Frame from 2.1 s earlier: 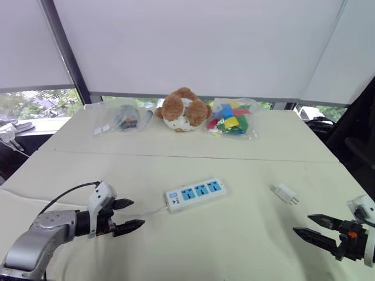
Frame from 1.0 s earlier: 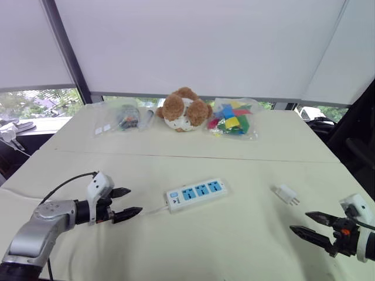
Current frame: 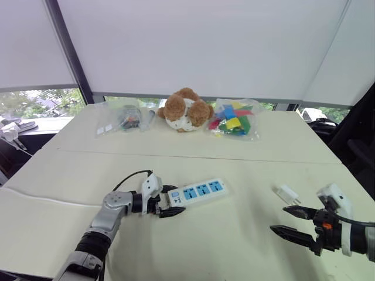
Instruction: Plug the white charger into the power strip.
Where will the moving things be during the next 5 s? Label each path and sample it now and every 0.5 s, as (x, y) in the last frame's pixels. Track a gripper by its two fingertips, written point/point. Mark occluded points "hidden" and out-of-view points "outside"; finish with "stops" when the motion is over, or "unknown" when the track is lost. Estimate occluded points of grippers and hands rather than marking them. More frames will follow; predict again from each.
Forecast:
white power strip with blue sockets: (197, 195) (206, 204) (213, 214) (216, 214) (219, 214) (219, 214) (220, 213) (221, 212) (221, 212) (218, 211) (211, 209)
white charger: (288, 195) (290, 196) (294, 198) (296, 199) (299, 199) (299, 200) (299, 200) (299, 200) (299, 200) (281, 187) (243, 179)
left gripper: (179, 188)/(186, 208) (185, 192)/(189, 215) (193, 198)/(193, 222) (195, 199)/(195, 223) (197, 200)/(198, 224) (197, 200)/(199, 224) (198, 199)/(200, 223) (198, 199)/(201, 223) (199, 199)/(202, 222) (196, 198)/(199, 221) (191, 194)/(191, 216)
right gripper: (282, 208)/(270, 227) (310, 187)/(291, 199) (321, 177)/(301, 187) (304, 178)/(292, 187) (292, 190)/(286, 197) (285, 194)/(281, 200) (287, 192)/(283, 199) (289, 194)/(286, 200) (292, 196)/(289, 203) (276, 183)/(272, 188) (241, 170)/(236, 176)

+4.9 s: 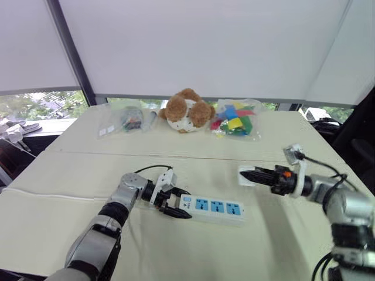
white power strip with blue sockets: (212, 209) (209, 208) (204, 209) (204, 210) (203, 212) (203, 215) (199, 217) (198, 218) (200, 215) (204, 215) (204, 215)
white charger: (247, 176) (229, 193) (229, 196) (226, 198) (226, 201) (224, 206) (221, 208) (220, 208) (224, 210) (228, 208) (227, 204)
left gripper: (191, 195)/(192, 217) (189, 193)/(189, 215) (185, 193)/(185, 215) (184, 195)/(184, 217) (184, 197)/(183, 219) (182, 200)/(182, 223) (180, 203)/(180, 226) (179, 203)/(179, 226) (181, 200)/(180, 223) (184, 200)/(184, 223) (185, 200)/(185, 223)
right gripper: (244, 167)/(239, 172) (226, 183)/(221, 192) (226, 186)/(221, 194) (224, 188)/(220, 197) (223, 192)/(219, 201) (222, 196)/(218, 207) (219, 199)/(215, 210) (218, 199)/(213, 210) (225, 203)/(220, 228) (221, 191)/(217, 211) (223, 196)/(219, 206)

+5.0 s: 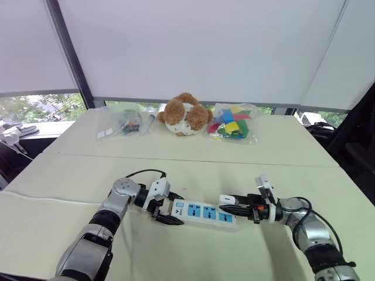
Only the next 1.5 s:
white power strip with blue sockets: (204, 215) (204, 215) (203, 212) (202, 204)
white charger: (227, 204) (226, 205) (225, 201) (222, 191)
left gripper: (185, 200)/(185, 223) (184, 200)/(184, 223) (183, 198)/(184, 221) (182, 193)/(186, 216)
right gripper: (223, 196)/(219, 206) (223, 197)/(218, 207) (237, 199)/(232, 212) (272, 203)/(266, 221)

